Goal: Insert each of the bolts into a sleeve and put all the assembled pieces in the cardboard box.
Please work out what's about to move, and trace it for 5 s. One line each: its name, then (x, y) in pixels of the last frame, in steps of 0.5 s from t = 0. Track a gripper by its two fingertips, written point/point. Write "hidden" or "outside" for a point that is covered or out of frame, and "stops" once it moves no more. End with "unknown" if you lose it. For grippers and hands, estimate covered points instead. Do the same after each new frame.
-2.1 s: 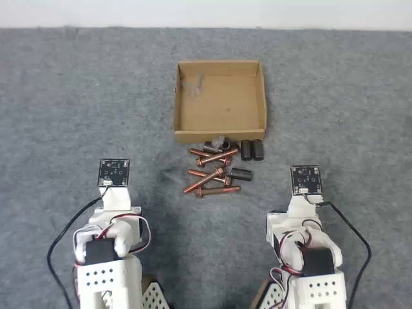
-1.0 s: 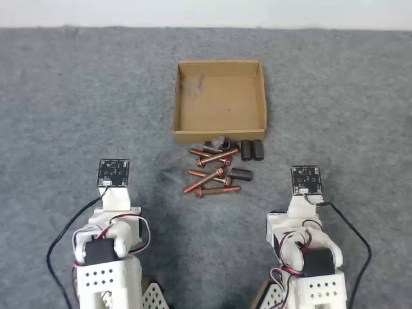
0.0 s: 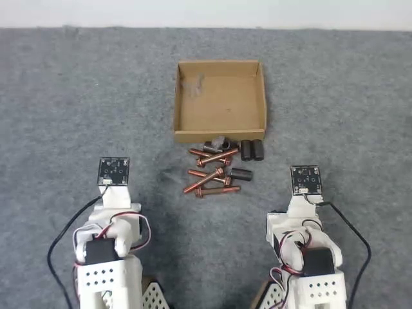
left gripper: (127, 211)/(133, 211) (143, 182)/(149, 182) (150, 182)/(156, 182) stops
right gripper: (280, 215)/(285, 214) (280, 215)/(285, 214) (281, 213)/(286, 213) (286, 201)/(291, 202) (296, 172)/(300, 173) (296, 168)/(301, 169) (288, 161)/(295, 161) (273, 151)/(285, 150) (259, 144)/(274, 142) (254, 149)/(268, 146) (255, 153)/(268, 150)

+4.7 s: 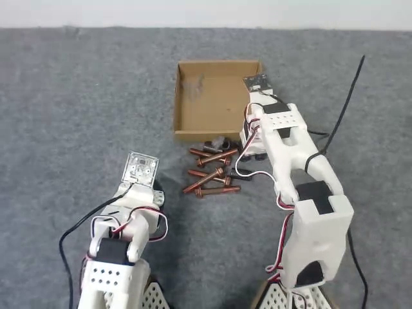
black sleeve: (259, 150) (263, 155) (266, 158) hidden hidden hidden hidden hidden hidden hidden hidden
copper bolt: (218, 191) (218, 191) (218, 191) (218, 191) (218, 191) (218, 191) (216, 193) (213, 198) (210, 202) stops
left gripper: (150, 182)/(156, 182) (150, 182)/(156, 182) (150, 182)/(156, 182) (153, 182)/(159, 182) (154, 177)/(162, 177) (164, 175)/(177, 175) (179, 185)/(197, 184) (185, 188)/(202, 187) (191, 191)/(207, 190) (190, 188)/(207, 189) (194, 195)/(211, 199)
right gripper: (253, 151)/(266, 147) (256, 155)/(269, 152) (264, 162)/(276, 159) (288, 182)/(300, 181) (302, 194)/(315, 194) stops

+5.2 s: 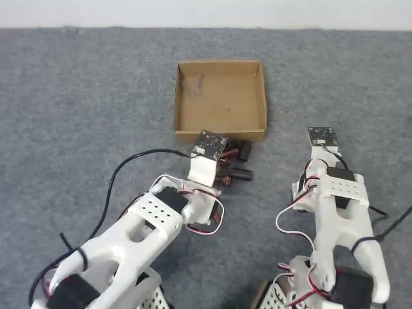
copper bolt: (209, 204) (209, 204) (209, 204) (209, 204) (215, 195) (215, 198) (215, 198) (215, 198) (217, 195) (215, 195) (205, 202)
left gripper: (198, 202)/(214, 206) (203, 205)/(226, 195) (195, 200)/(215, 190) (198, 198)/(216, 189) (202, 195)/(218, 186) (200, 199)/(216, 189) (201, 199)/(217, 192) (201, 197)/(216, 188) (204, 196)/(218, 186) (202, 192)/(213, 184) (199, 191)/(208, 189)

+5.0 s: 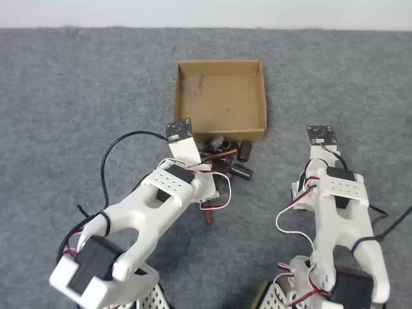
black sleeve: hidden hidden hidden hidden hidden (251, 116) (225, 92) (215, 102) (216, 133) (215, 151) (215, 152)
copper bolt: (205, 202) (194, 210) (183, 196) (143, 170) (131, 167) (131, 166) (131, 163) (132, 161) (133, 160) (142, 154) (164, 137)
left gripper: (199, 191)/(208, 189) (193, 194)/(202, 194) (182, 180)/(191, 181) (136, 158)/(145, 156) (124, 155)/(133, 153) (124, 155)/(133, 152) (124, 152)/(133, 149) (125, 150)/(134, 148) (126, 149)/(135, 147) (135, 144)/(144, 142) (159, 130)/(168, 130)
right gripper: (302, 194)/(315, 193) (302, 194)/(315, 193) (302, 194)/(315, 193) (301, 194)/(313, 193) (272, 166)/(285, 163) (245, 119)/(257, 115) (219, 94)/(231, 91) (209, 104)/(222, 100) (210, 135)/(222, 132) (210, 154)/(222, 150) (209, 155)/(221, 152)

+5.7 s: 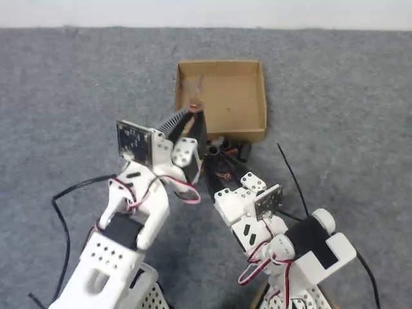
copper bolt: (196, 115) (210, 128) (212, 131) (208, 128) (204, 124) (204, 121) (207, 125) (207, 139) (208, 148) (209, 151) (211, 157)
left gripper: (191, 111)/(200, 112) (206, 126)/(215, 127) (208, 129)/(217, 130) (203, 125)/(212, 126) (199, 121)/(208, 122) (199, 117)/(208, 119) (202, 121)/(211, 123) (202, 137)/(211, 138) (203, 145)/(212, 147) (202, 148)/(214, 151) (202, 150)/(221, 157)

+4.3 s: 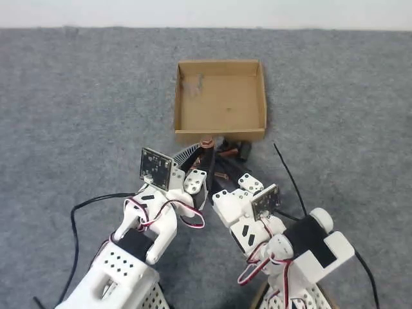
black sleeve: (210, 158) (211, 158) (213, 157) (215, 154) (222, 151) (231, 146) (240, 136) (244, 103) (248, 70) (250, 81) hidden
copper bolt: (208, 149) (210, 155) (213, 157) (215, 154) (222, 151) (231, 146) (240, 136) (244, 104) (249, 72) (250, 83) (249, 101)
left gripper: (202, 147)/(211, 149) (202, 149)/(218, 154) (201, 145)/(222, 152) (199, 132)/(222, 138) (182, 135)/(205, 138) (156, 148)/(177, 147) (135, 158)/(155, 154) stops
right gripper: (205, 159)/(218, 156) (206, 159)/(218, 156) (207, 158)/(220, 155) (209, 156)/(222, 152) (215, 151)/(229, 148) (224, 146)/(238, 144) (233, 136)/(247, 133) (237, 102)/(251, 100) (242, 69)/(255, 67) (244, 80)/(257, 78) (243, 99)/(256, 97)

